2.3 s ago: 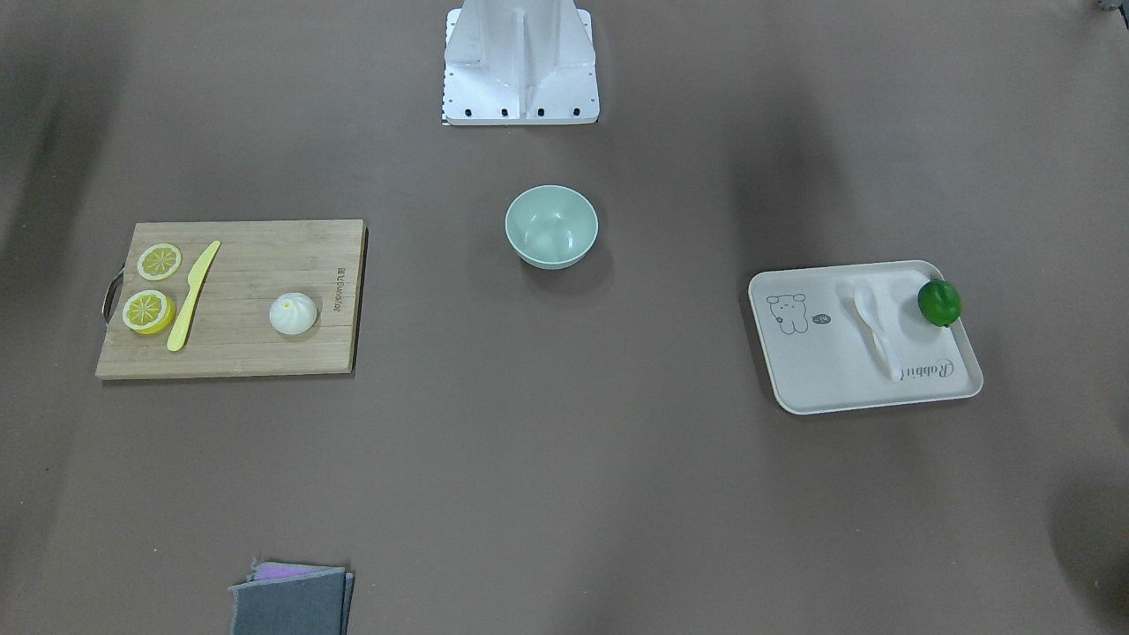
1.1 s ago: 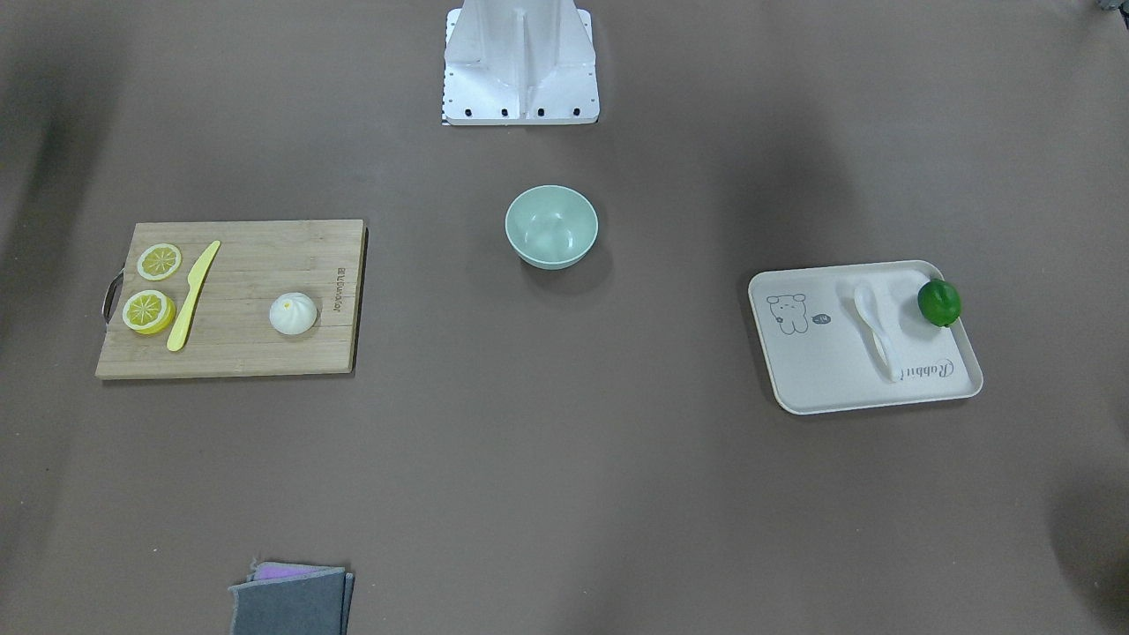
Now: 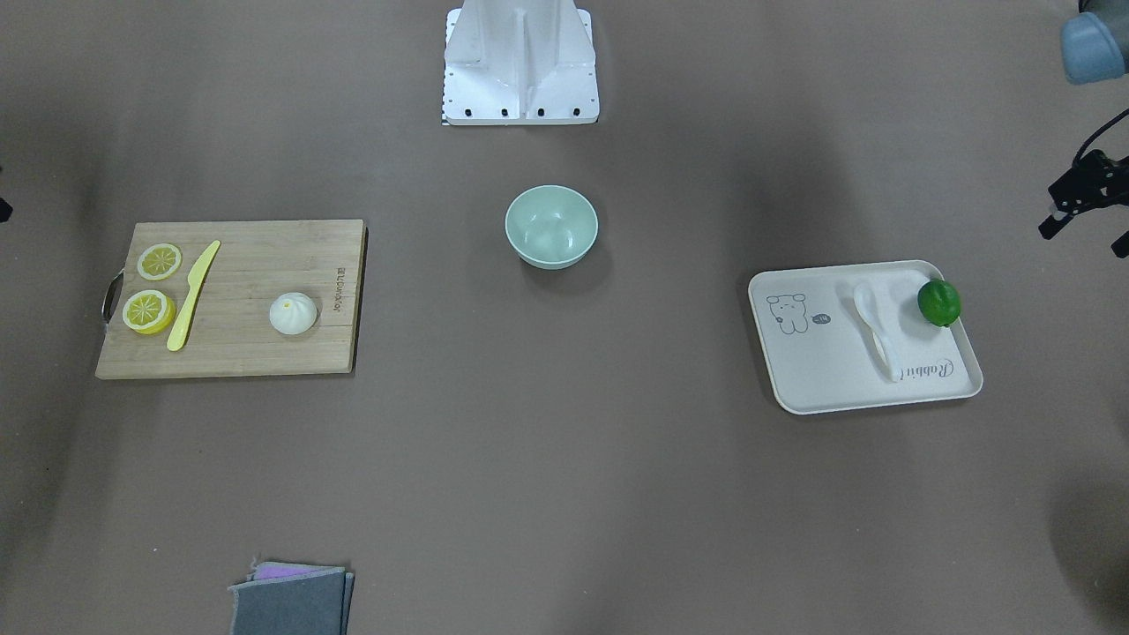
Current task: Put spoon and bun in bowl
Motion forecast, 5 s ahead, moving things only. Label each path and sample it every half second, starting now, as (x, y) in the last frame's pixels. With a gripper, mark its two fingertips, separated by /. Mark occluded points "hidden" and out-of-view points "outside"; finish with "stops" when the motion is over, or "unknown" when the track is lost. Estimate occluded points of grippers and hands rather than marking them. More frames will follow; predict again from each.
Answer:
white spoon: (875, 326) (875, 326) (875, 326) (875, 326) (876, 327) (878, 329) (872, 328) (859, 325) (803, 308) (668, 265) (604, 244)
robot's left gripper: (1115, 254)/(1047, 236) (1036, 278)/(975, 269) (967, 317)/(906, 315) (929, 348)/(879, 346) (903, 349)/(865, 348) (898, 347)/(868, 347) (892, 348)/(873, 348) (877, 346)/(867, 346) (820, 324)/(810, 323) (685, 284)/(676, 283) (576, 249)/(567, 250)
robot's right gripper: (3, 216)/outside (136, 255)/(67, 258) (176, 262)/(109, 263) (178, 263)/(110, 263) (177, 263)/(110, 264) (178, 263)/(110, 264) (177, 263)/(109, 264) (177, 263)/(109, 264) (180, 263)/(112, 264) (211, 266)/(147, 264) (228, 261)/(164, 259)

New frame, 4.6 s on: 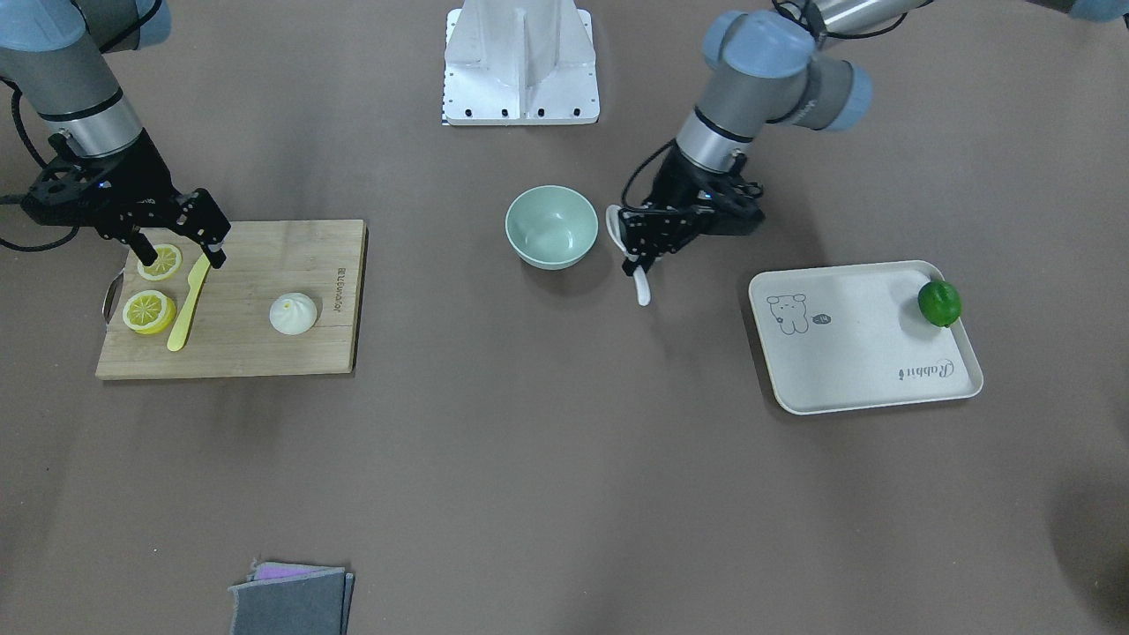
white spoon: (628, 252) (594, 240) (560, 228) (554, 232) (554, 239) stops
white bun: (293, 314) (293, 314) (293, 314) (293, 314) (293, 314) (293, 314) (293, 314) (293, 314) (299, 311) (377, 276) (456, 240)
robot's left gripper: (639, 272)/(629, 272) (572, 247)/(562, 248) (562, 235)/(553, 235) (567, 233)/(547, 232) (652, 235)/(596, 229) (840, 258)/(779, 246) (912, 260)/(849, 245) stops
robot's right gripper: (219, 264)/(155, 262) (228, 261)/(165, 259) (229, 260)/(165, 259) (230, 259)/(166, 258) (248, 262)/(184, 260) (300, 269)/(235, 264) (322, 294)/(267, 291) (310, 308)/(266, 305) (303, 311)/(285, 310) (355, 302)/(340, 301) (466, 245)/(457, 244)

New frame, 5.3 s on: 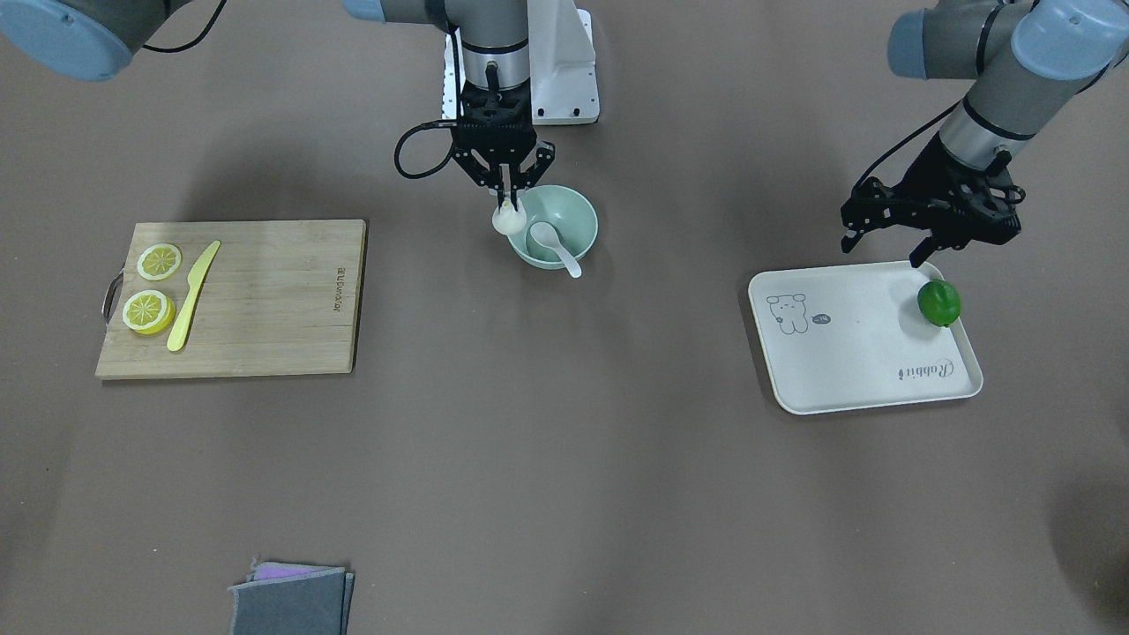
white bun: (508, 217) (535, 202) (546, 207) (554, 213) stops
robot's left gripper: (909, 264)/(845, 250) (909, 264)/(846, 250) (909, 266)/(846, 252) (915, 262)/(852, 247) (1027, 254)/(958, 239) outside/(1126, 196) outside stops
robot's right gripper: (511, 211)/(502, 211) (537, 195)/(529, 196) (568, 184)/(525, 186) (562, 192)/(499, 195) (433, 250)/(364, 256) (248, 263)/(167, 278) outside outside outside outside outside

